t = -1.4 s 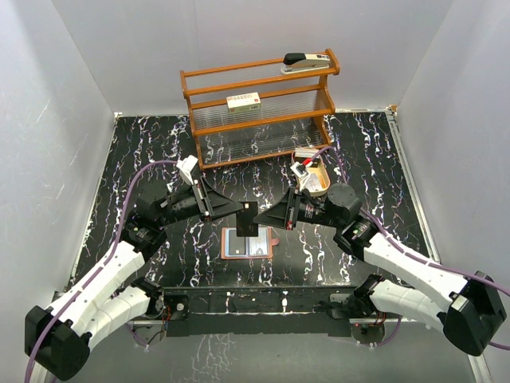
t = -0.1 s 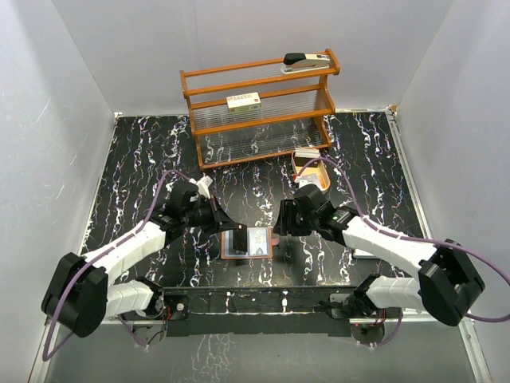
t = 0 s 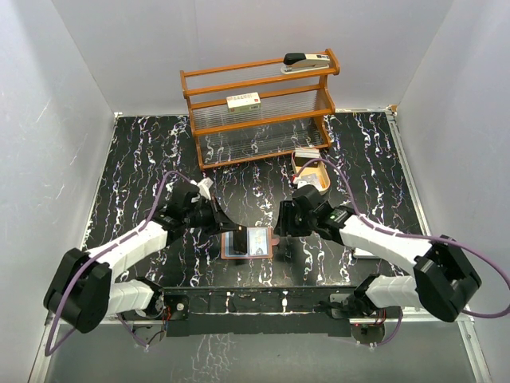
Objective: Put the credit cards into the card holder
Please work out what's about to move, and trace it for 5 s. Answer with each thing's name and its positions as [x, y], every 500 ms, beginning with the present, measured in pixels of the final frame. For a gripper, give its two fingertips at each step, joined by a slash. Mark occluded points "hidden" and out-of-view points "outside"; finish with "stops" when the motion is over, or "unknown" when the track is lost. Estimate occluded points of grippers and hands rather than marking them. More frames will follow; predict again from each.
black credit card: [240, 240] [241, 243] [242, 246] [243, 248] [243, 247] [241, 251] [240, 251] [241, 248] stops
robot's left gripper: [236, 227]/[237, 227] [238, 231]/[239, 230] [240, 234]/[241, 233] [240, 234]/[241, 234] [241, 234]/[242, 233] [239, 235]/[240, 235] stops
robot's right gripper: [275, 231]/[287, 231] [277, 234]/[284, 233] [283, 239]/[285, 238] [283, 238]/[285, 238] [284, 239]/[286, 239] [276, 228]/[284, 228] [262, 236]/[270, 235] [265, 239]/[269, 238] stops

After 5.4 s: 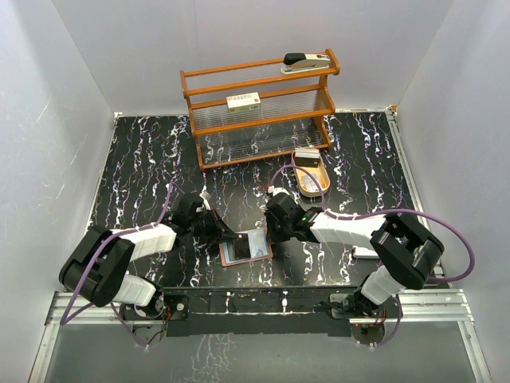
robot's left gripper: [236, 237]/[236, 236] [237, 235]/[238, 234] [239, 234]/[240, 233] [238, 235]/[239, 234] [239, 237]/[240, 237] [240, 235]/[241, 234] [238, 233]/[238, 233] [239, 233]/[240, 232] [243, 233]/[244, 232] stops
robot's right gripper: [267, 238]/[269, 238] [267, 238]/[269, 238] [267, 238]/[272, 237] [267, 241]/[269, 241] [266, 241]/[268, 241] [266, 241]/[268, 241] [266, 241]/[268, 241] [266, 241]/[268, 241] [266, 242]/[268, 241] [272, 238]/[280, 238] [277, 238]/[289, 236]

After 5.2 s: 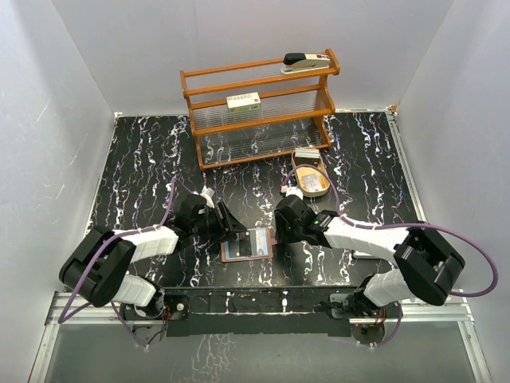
black credit card: [248, 243] [253, 244] [257, 247] stops
robot's left gripper: [236, 235]/[245, 229] [245, 239]/[255, 232] [249, 242]/[260, 236] [245, 244]/[256, 237] [247, 246]/[259, 238] [251, 247]/[262, 240] [251, 247]/[263, 239] [229, 243]/[247, 234] [213, 257]/[232, 247] [225, 250]/[243, 241] [225, 249]/[243, 240]

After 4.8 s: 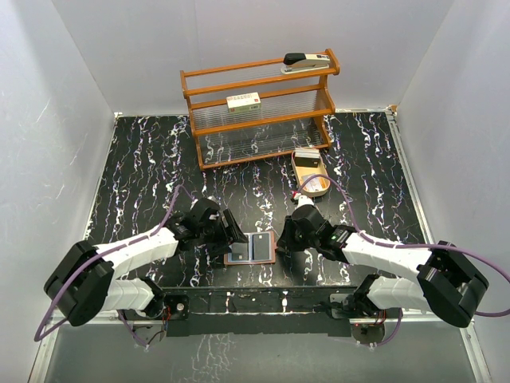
brown leather card holder: [249, 248] [249, 248] [254, 248] [260, 248] stops
robot's left gripper: [231, 250]/[247, 240] [221, 247]/[240, 238] [225, 249]/[242, 241] [245, 239]/[256, 230] [253, 242]/[261, 237] [252, 241]/[260, 237] [251, 238]/[254, 237] [251, 242]/[253, 241] stops
robot's right gripper: [278, 243]/[280, 243] [277, 243]/[280, 243] [277, 244]/[279, 244] [272, 245]/[275, 244] [270, 241]/[275, 241] [270, 236]/[279, 235] [272, 236]/[284, 236] [269, 234]/[284, 234] [263, 238]/[274, 238] [263, 239]/[272, 239] [269, 240]/[278, 241]

